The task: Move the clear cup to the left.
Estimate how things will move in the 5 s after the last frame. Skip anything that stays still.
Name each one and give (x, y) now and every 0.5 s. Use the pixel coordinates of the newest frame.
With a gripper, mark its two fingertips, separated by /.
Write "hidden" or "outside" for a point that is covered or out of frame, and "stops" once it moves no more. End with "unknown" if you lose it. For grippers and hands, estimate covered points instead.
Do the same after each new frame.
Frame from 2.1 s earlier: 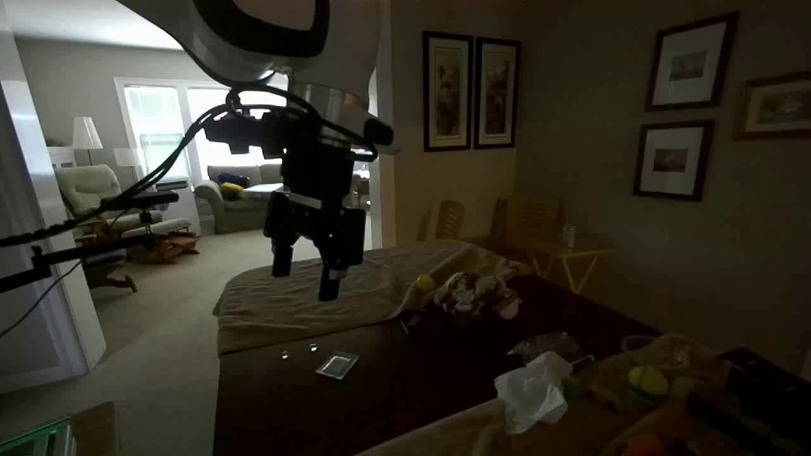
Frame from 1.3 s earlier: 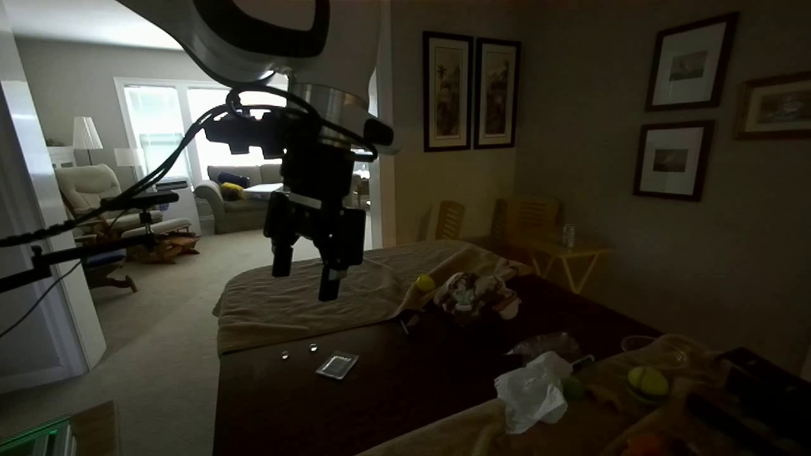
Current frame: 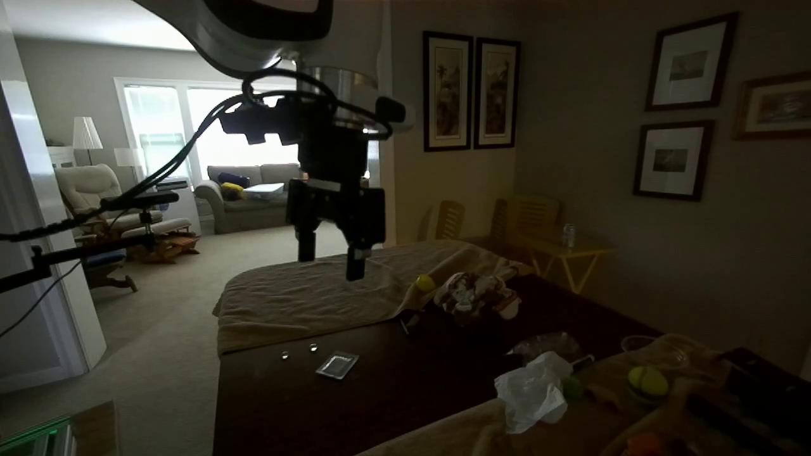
gripper: (353, 281)/(308, 264) (485, 169)/(426, 175) (528, 149)/(464, 155) (527, 152)/(464, 157) (577, 144)/(512, 153) (653, 167)/(578, 172) (630, 173)/(561, 170) (629, 176)/(562, 172) (665, 205)/(596, 198) (675, 211)/(606, 207) (661, 247)/(596, 241)

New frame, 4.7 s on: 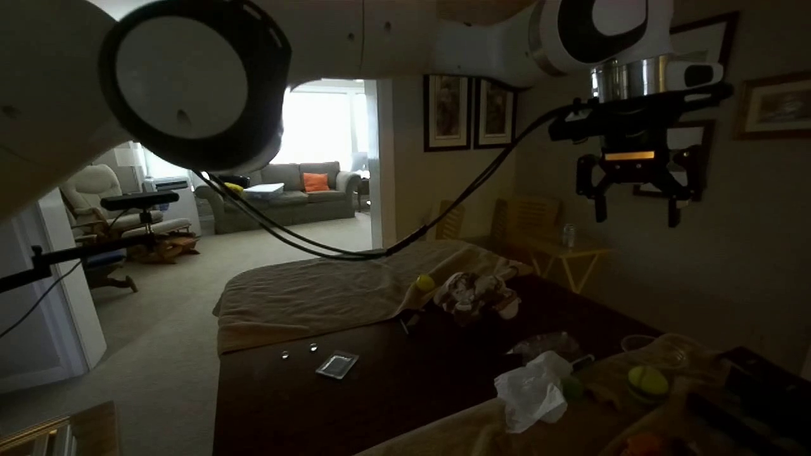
gripper: (675, 224)/(607, 221) (651, 253)/(588, 246) (634, 290)/(575, 278) (632, 304)/(573, 290) (659, 296)/(597, 288) (649, 299)/(591, 292) (645, 309)/(588, 300) (634, 339)/(577, 326) (648, 358)/(588, 344) (649, 355)/(589, 341) (667, 350)/(604, 339)

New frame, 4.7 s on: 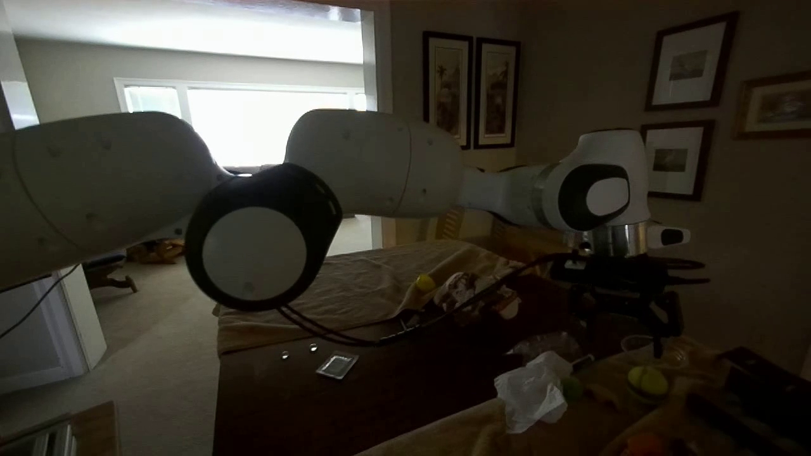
clear plastic cup: (650, 370) (650, 370) (650, 370) (650, 370) (650, 370) (650, 370) (650, 370) (650, 369) (651, 366) (660, 355) (650, 332)
yellow-green tennis ball: (648, 383) (648, 383) (648, 383) (648, 383) (648, 383) (648, 383) (648, 383) (647, 382) (643, 378) (650, 364) (639, 339)
gripper: (658, 355)/(597, 341) (662, 345)/(600, 337) (654, 336)/(594, 334) (604, 336)/(557, 320) (612, 346)/(572, 321) (670, 324)/(626, 296) (661, 344)/(619, 314) (636, 354)/(604, 329) (624, 354)/(613, 345) (651, 344)/(648, 342) (637, 309)/(634, 308)

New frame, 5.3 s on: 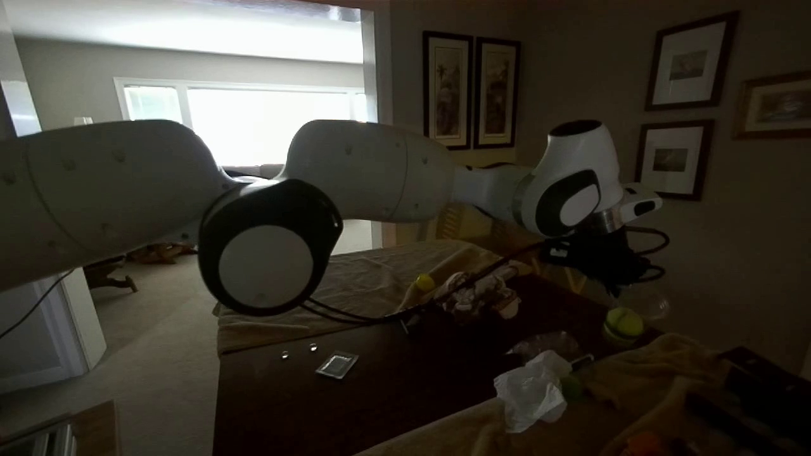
clear plastic cup: (632, 315) (578, 286) (527, 277) (518, 281) (535, 296) (545, 307) (540, 309) (529, 310) stops
yellow-green tennis ball: (623, 324) (572, 296) (524, 285) (514, 289) (532, 305) (541, 316) (537, 318) (527, 320) stops
gripper: (617, 294)/(614, 294) (561, 269)/(558, 270) (504, 260)/(502, 261) (499, 264)/(497, 265) (527, 278)/(524, 278) (533, 292)/(531, 292) (529, 290)/(526, 290) (516, 297)/(513, 297) (509, 297)/(505, 298) (530, 287)/(507, 290) (561, 251)/(524, 249)

